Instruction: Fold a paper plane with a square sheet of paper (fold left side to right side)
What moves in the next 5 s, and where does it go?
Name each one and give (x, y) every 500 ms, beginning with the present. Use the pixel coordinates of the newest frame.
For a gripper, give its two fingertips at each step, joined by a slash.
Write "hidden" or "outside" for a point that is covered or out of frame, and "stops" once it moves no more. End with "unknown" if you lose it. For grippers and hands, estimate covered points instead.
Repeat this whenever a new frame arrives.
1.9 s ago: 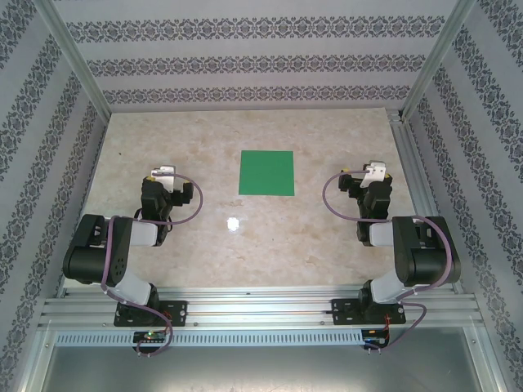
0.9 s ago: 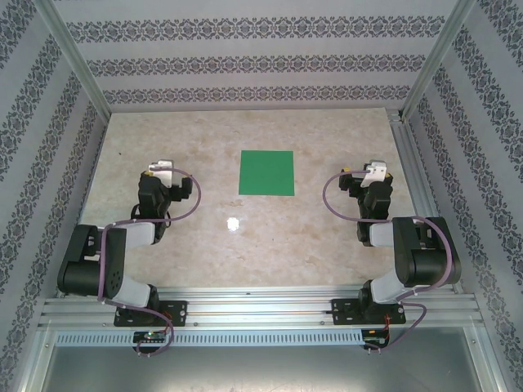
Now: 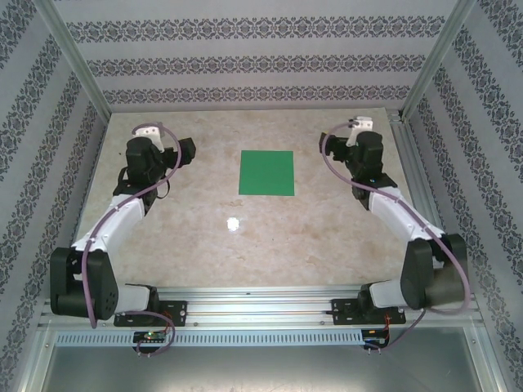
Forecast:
green square paper: (266, 173) (266, 173) (266, 173) (266, 173) (265, 173) (263, 174) (269, 171) (274, 164) (279, 155) (283, 146) (284, 145)
robot's left gripper: (162, 147)/(189, 141) (227, 177)/(246, 170) (244, 185)/(261, 178) (245, 185)/(262, 178) (245, 185)/(263, 178) (245, 185)/(263, 178) (235, 178)/(253, 171) (200, 162)/(215, 154) (232, 150)/(237, 153) (250, 150)/(252, 158) (257, 155)/(257, 158)
robot's right gripper: (327, 135)/(356, 137) (284, 144)/(308, 147) (274, 150)/(296, 152) (273, 153)/(293, 156) (267, 157)/(288, 159) (265, 163)/(278, 164) (268, 161)/(273, 161) (289, 148)/(293, 149) (296, 132)/(298, 132) (289, 133)/(290, 132) (287, 133)/(288, 132)

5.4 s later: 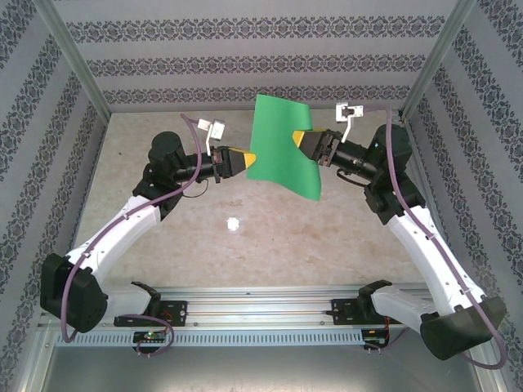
green square paper: (284, 146) (263, 182) (250, 207) (255, 203) (260, 205) (261, 206) (261, 205) (263, 205) (265, 204) stops
robot's left gripper: (255, 158)/(255, 158) (245, 197)/(245, 197) (231, 210)/(232, 210) (237, 206)/(237, 206) (241, 207)/(241, 207) (243, 205)/(243, 205) (243, 206)/(243, 206) (240, 202)/(252, 206) (227, 203)/(247, 204) (238, 200)/(261, 203) (239, 202)/(262, 205)
robot's right gripper: (293, 135)/(297, 134) (312, 166)/(333, 171) (297, 187)/(312, 198) (260, 176)/(270, 186) (244, 173)/(253, 181) (245, 181)/(252, 186) (249, 183)/(251, 185) (254, 184)/(254, 184) (266, 187)/(266, 187) (270, 190)/(270, 190) (274, 189)/(274, 189)

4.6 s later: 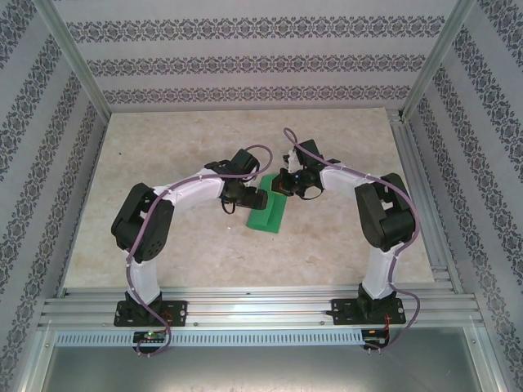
green square paper: (268, 203) (266, 200) (263, 196) (259, 193) (255, 188) (255, 188) (256, 189) (257, 190) stops
robot's left gripper: (238, 201)/(261, 205) (239, 199)/(262, 202) (222, 190)/(246, 190) (214, 193)/(238, 192) (211, 192)/(236, 191) (215, 199)/(239, 198) (222, 198)/(246, 196) (234, 193)/(252, 190) (235, 193)/(254, 190) (236, 194)/(256, 193) (236, 195)/(257, 195)
robot's right gripper: (271, 190)/(271, 190) (273, 187)/(273, 187) (260, 181)/(260, 181) (248, 174)/(249, 174) (242, 169)/(242, 169) (250, 173)/(250, 173) (257, 177)/(257, 177) (261, 178)/(261, 178) (263, 179)/(263, 179) (264, 182)/(265, 182) (266, 184)/(266, 184)

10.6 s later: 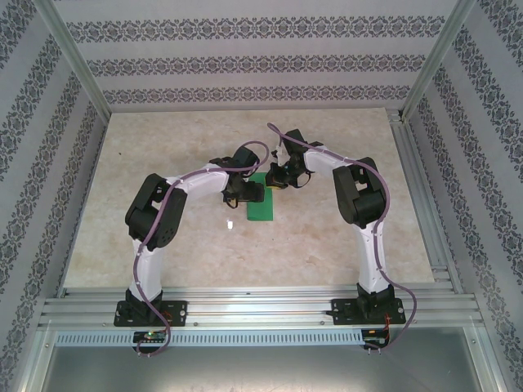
robot's right gripper: (266, 186)/(267, 187) (265, 186)/(268, 187) (265, 186)/(268, 187) (266, 180)/(272, 182) (279, 183)/(286, 185) (283, 183)/(290, 185) (282, 183)/(289, 185) (280, 182)/(286, 184) stops

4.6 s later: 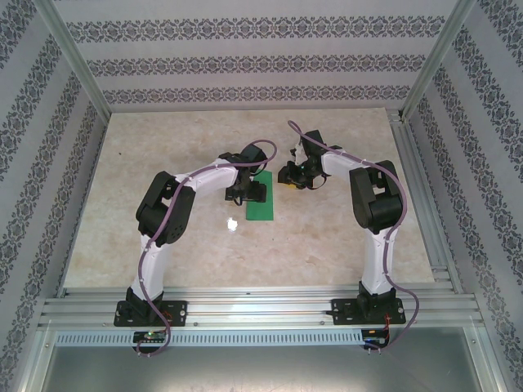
robot's right gripper: (279, 182)/(285, 185) (279, 182)/(285, 185) (270, 184)/(273, 186) (267, 187)/(270, 189) (268, 189)/(271, 191) (268, 190)/(271, 191) (268, 190)/(271, 191) (267, 185)/(272, 187) (281, 183)/(287, 185) (284, 187)/(289, 189) (284, 187)/(289, 189)

